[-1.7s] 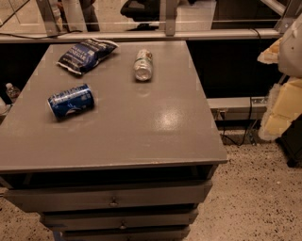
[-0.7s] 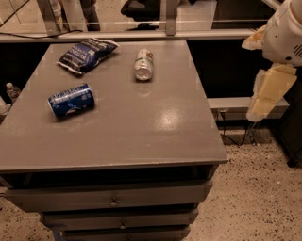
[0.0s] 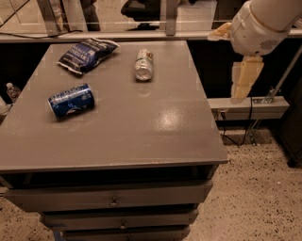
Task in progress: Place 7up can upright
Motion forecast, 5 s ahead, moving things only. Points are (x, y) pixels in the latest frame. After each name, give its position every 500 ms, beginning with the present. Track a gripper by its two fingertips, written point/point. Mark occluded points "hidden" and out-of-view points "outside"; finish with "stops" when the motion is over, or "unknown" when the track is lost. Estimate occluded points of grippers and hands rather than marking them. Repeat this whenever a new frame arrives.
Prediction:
robot gripper with yellow fingers: (209, 38)/(235, 102) (197, 36)/(230, 97) (191, 33)/(228, 93) (184, 27)/(223, 86) (167, 23)/(210, 74) (151, 26)/(197, 66) (140, 32)/(187, 63) (134, 41)/(182, 63) (129, 45)/(176, 63) (127, 50)/(170, 63) (131, 56)/(161, 64)

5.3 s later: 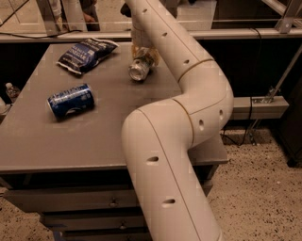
silver 7up can: (141, 66) (140, 60) (141, 54) (142, 54) (141, 54) (137, 50) (138, 47) (137, 50) (135, 48) (133, 44) (134, 42)
robot gripper with yellow fingers: (134, 59)/(155, 65) (132, 53)/(154, 60) (131, 48)/(154, 59) (130, 48)/(154, 60) (128, 47)/(152, 59) (121, 43)/(146, 52) (119, 38)/(144, 43) (115, 40)/(139, 39) (113, 38)/(133, 34) (111, 35)/(127, 27) (114, 34)/(126, 22)

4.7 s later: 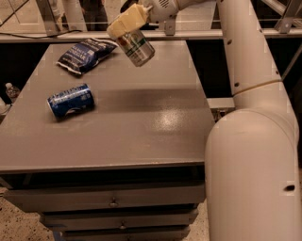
silver 7up can: (133, 43) (135, 41) (137, 40) (143, 51) (147, 63) (149, 72) (149, 79) (150, 85) (150, 88) stops
robot gripper with yellow fingers: (110, 33)/(126, 25) (116, 34)/(126, 21) (122, 34)/(126, 17) (130, 49)/(133, 27) (135, 60)/(139, 39) (138, 68)/(144, 48) (139, 75)/(144, 55) (140, 81)/(144, 62) (140, 87)/(144, 65) (140, 92)/(144, 68) (149, 106)/(146, 64)

